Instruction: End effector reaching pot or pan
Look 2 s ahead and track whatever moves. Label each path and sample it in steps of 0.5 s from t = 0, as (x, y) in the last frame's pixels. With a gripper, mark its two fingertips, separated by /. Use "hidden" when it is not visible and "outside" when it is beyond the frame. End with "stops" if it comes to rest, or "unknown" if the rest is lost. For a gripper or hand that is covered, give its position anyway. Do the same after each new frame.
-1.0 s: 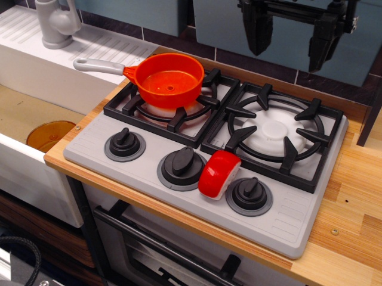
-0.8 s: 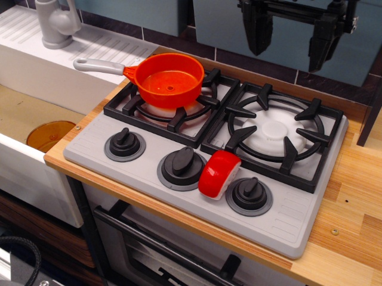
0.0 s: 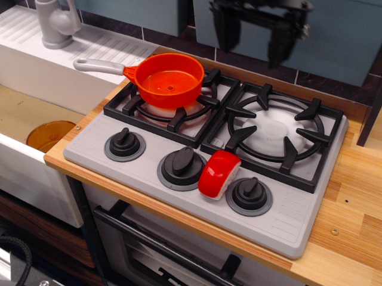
black robot gripper: (226, 51)/(273, 67) (204, 33)/(245, 50) (196, 40)/(232, 57) (183, 73)/(217, 93) (175, 93)/(209, 116)

